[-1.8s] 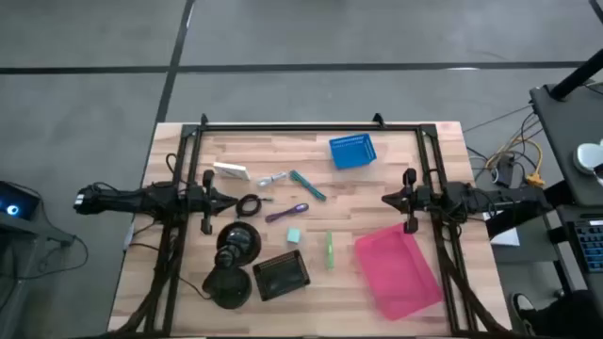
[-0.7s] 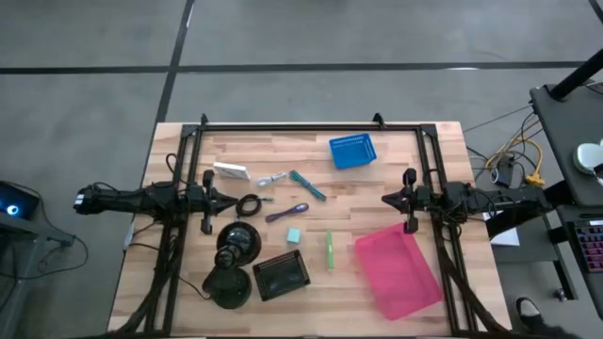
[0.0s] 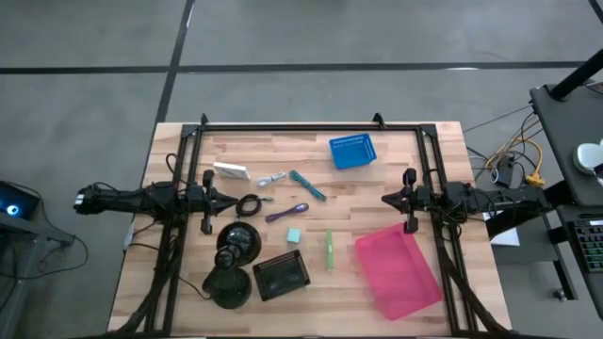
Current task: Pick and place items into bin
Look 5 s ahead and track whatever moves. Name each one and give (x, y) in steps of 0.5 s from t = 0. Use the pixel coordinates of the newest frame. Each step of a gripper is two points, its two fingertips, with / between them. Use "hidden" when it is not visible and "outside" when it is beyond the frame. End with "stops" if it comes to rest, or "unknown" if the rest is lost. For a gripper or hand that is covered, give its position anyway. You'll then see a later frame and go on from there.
robot's left gripper: (239, 203)/(239, 203) (239, 203)/(239, 203) (239, 203)/(239, 203) (239, 203)/(239, 204) (239, 203)/(239, 203) (239, 203)/(239, 203) (239, 203)/(239, 203) (239, 203)/(239, 203) (239, 195)/(239, 196) (234, 178)/(237, 187) (237, 178)/(239, 189)
robot's right gripper: (380, 198)/(380, 198) (380, 198)/(380, 198) (380, 198)/(380, 198) (380, 198)/(380, 198) (380, 198)/(380, 198) (380, 198)/(380, 198) (380, 198)/(380, 198) (382, 195)/(382, 195) (384, 193)/(384, 193) (387, 190)/(387, 190) (385, 185)/(385, 185)

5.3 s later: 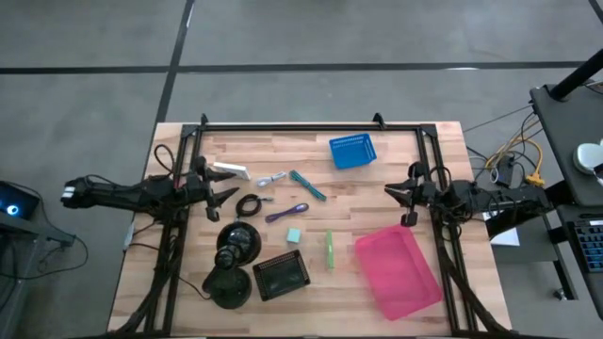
white flat box: (232, 171) (232, 171) (232, 171) (232, 171) (232, 171) (232, 171) (232, 171) (232, 171) (231, 170) (247, 158) (285, 149)
robot's left gripper: (241, 178)/(243, 190) (250, 175)/(253, 186) (261, 170)/(264, 182) (242, 149)/(247, 160) (239, 156)/(242, 166) (239, 162)/(240, 172) (238, 162)/(238, 172) (239, 164)/(239, 173) (239, 167)/(239, 169) (253, 152)/(253, 153) (283, 146)/(283, 147)

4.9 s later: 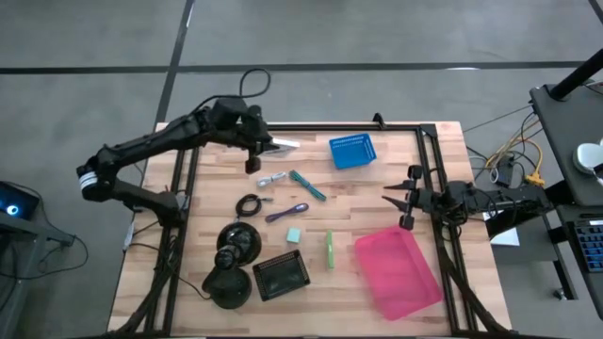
white flat box: (281, 147) (301, 158) (315, 162) (316, 162) (317, 161) (318, 161) stops
robot's left gripper: (279, 144)/(280, 146) (299, 156)/(298, 157) (312, 159)/(312, 160) (314, 156)/(314, 158) (314, 157)/(314, 159) (315, 159)/(314, 161) (315, 159)/(315, 161) (316, 158)/(316, 160) (316, 158)/(316, 160) (316, 156)/(315, 162) (309, 152)/(308, 161)
robot's right gripper: (380, 197)/(381, 190) (383, 196)/(386, 182) (385, 191)/(389, 175) (376, 185)/(381, 169) (354, 177)/(360, 162) (334, 173)/(338, 156) (328, 168)/(332, 152) (328, 169)/(331, 153) (329, 167)/(331, 156) (330, 162)/(330, 161) (333, 159)/(333, 158)

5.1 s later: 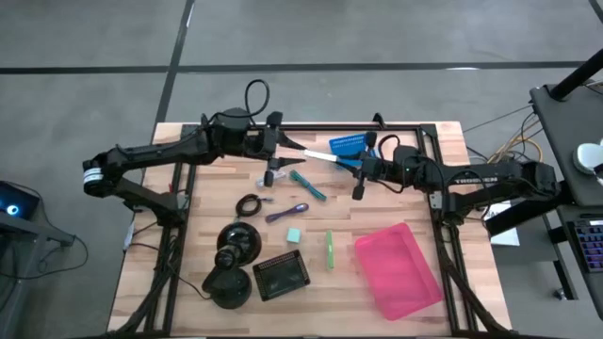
white flat box: (321, 157) (333, 131) (350, 118) (352, 126) (354, 135) (354, 142) (353, 145) (354, 145) (354, 146) stops
robot's left gripper: (305, 149)/(304, 158) (295, 152)/(295, 160) (291, 151)/(290, 159) (291, 151)/(290, 159) (289, 154)/(288, 162) stops
robot's right gripper: (335, 157)/(335, 156) (350, 137)/(351, 136) (366, 124)/(366, 124) (367, 138)/(367, 138) (364, 138)/(364, 138) (365, 141)/(365, 140) (363, 141)/(363, 140) (364, 141)/(363, 138) (363, 141)/(363, 138) (362, 144)/(362, 140) (365, 141)/(364, 132)

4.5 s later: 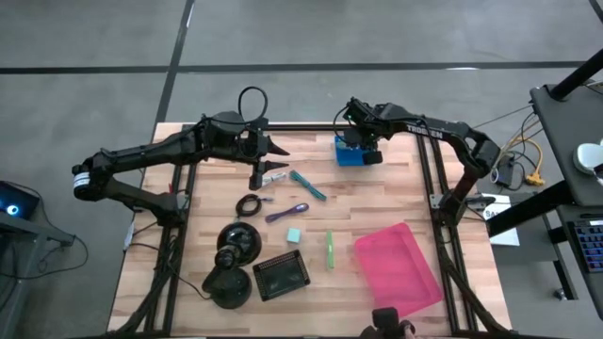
robot's right gripper: (362, 144)/(362, 140) (365, 141)/(364, 132) (357, 146)/(357, 138) (345, 166)/(343, 159) (347, 198)/(343, 190) (345, 217)/(339, 211) (344, 233)/(331, 226) (340, 238)/(327, 232) stops

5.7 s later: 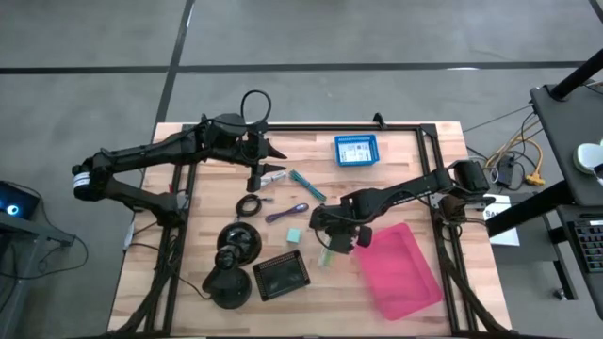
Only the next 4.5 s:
light green pen: (329, 249) (326, 231) (329, 197) (341, 159) (350, 141) (351, 141) (353, 143) (357, 145) stops
robot's right gripper: (333, 237)/(331, 236) (334, 224)/(334, 223) (343, 190)/(343, 189) (359, 153)/(359, 151) (368, 136)/(368, 134) (367, 138)/(367, 137) (365, 138)/(365, 137) (369, 142)/(369, 140) (369, 143)/(368, 139) (365, 148)/(365, 143)

